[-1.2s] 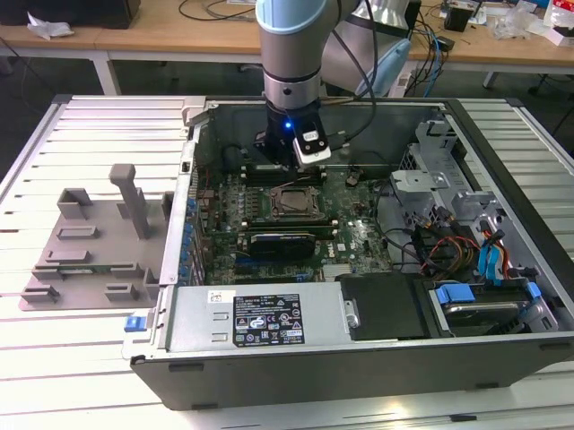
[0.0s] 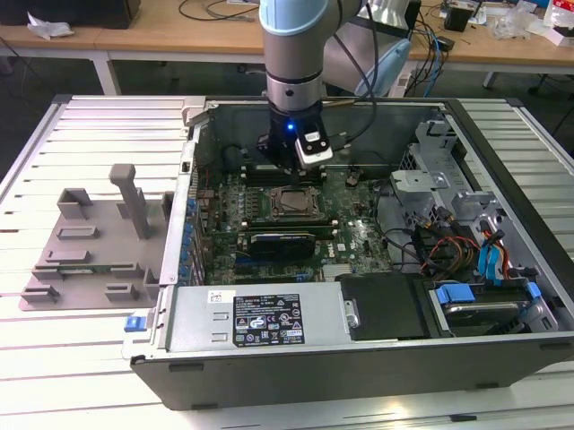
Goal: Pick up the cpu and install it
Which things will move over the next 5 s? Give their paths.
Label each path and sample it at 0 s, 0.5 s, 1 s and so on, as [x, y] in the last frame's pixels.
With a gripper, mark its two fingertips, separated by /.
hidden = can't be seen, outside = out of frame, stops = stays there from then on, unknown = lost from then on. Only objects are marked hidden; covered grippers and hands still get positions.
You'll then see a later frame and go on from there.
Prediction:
gripper: [297, 183]/[296, 183] [298, 184]/[297, 184] [298, 183]/[297, 183] [298, 183]/[297, 183] [298, 185]/[298, 185] [298, 187]/[298, 187] [298, 188]/[298, 187] [301, 188]/[301, 188] [303, 188]/[302, 188] [303, 182]/[303, 182] [304, 174]/[304, 174]

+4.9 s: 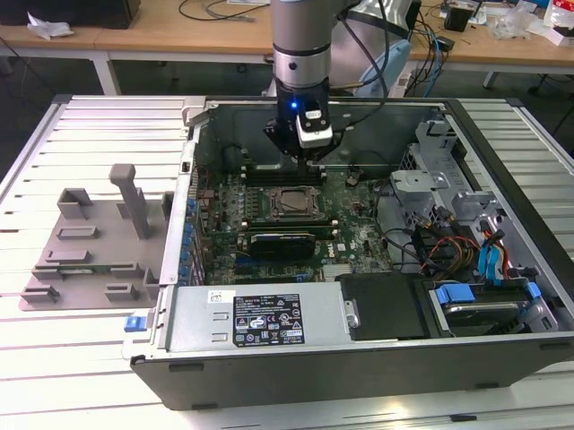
gripper: [304, 176]/[304, 176] [304, 176]/[303, 176] [302, 186]/[302, 186] [302, 189]/[302, 189] [302, 189]/[302, 189] [302, 188]/[302, 188] [302, 187]/[301, 187] [300, 190]/[300, 190] stops

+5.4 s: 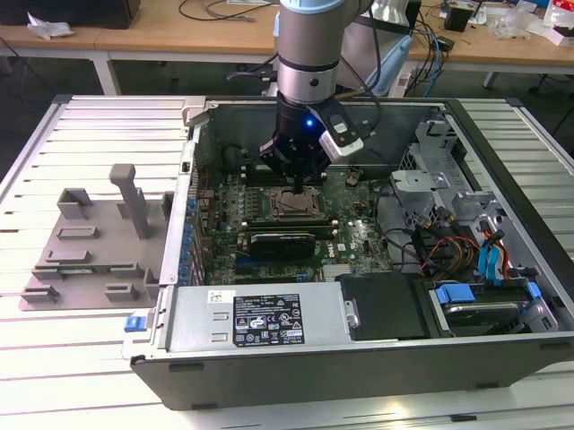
gripper: [298, 193]/[297, 193] [298, 188]/[298, 188] [299, 184]/[298, 184] [299, 180]/[299, 180] [299, 178]/[299, 178] [299, 176]/[299, 176] [300, 175]/[299, 175] [301, 182]/[300, 182] [301, 185]/[301, 185] [302, 191]/[301, 191] [302, 197]/[302, 197]

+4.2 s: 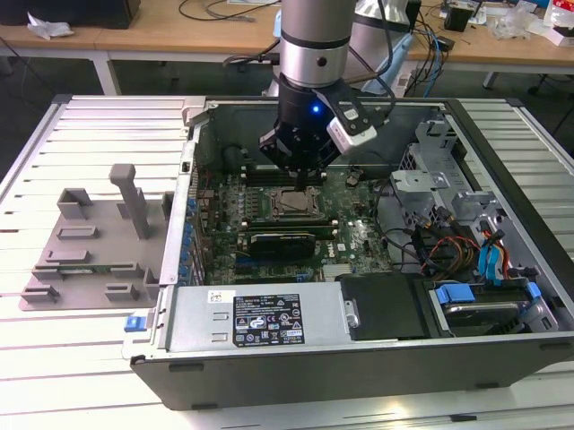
gripper: [301, 189]/[301, 189] [302, 193]/[301, 193] [301, 200]/[301, 200] [301, 200]/[301, 200] [301, 201]/[301, 201] [301, 201]/[301, 201] [300, 203]/[300, 203] [298, 205]/[298, 205] [297, 207]/[297, 207] stops

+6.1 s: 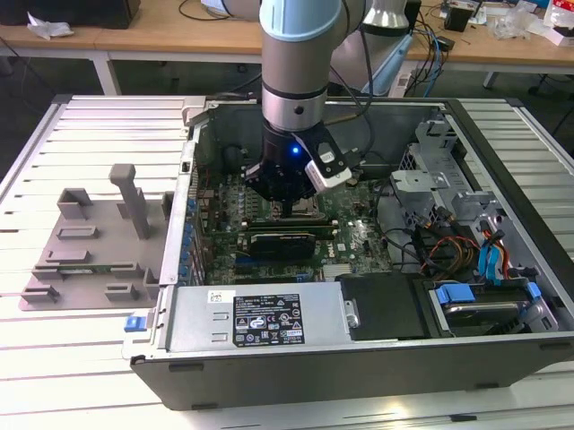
gripper: [288, 216]/[287, 216] [287, 217]/[287, 217] [286, 218]/[285, 218] [280, 219]/[280, 219] [279, 220]/[279, 220] [276, 219]/[276, 219] [273, 218]/[273, 218] [270, 217]/[270, 217] [268, 217]/[268, 217] [268, 217]/[268, 217] [270, 206]/[269, 206]

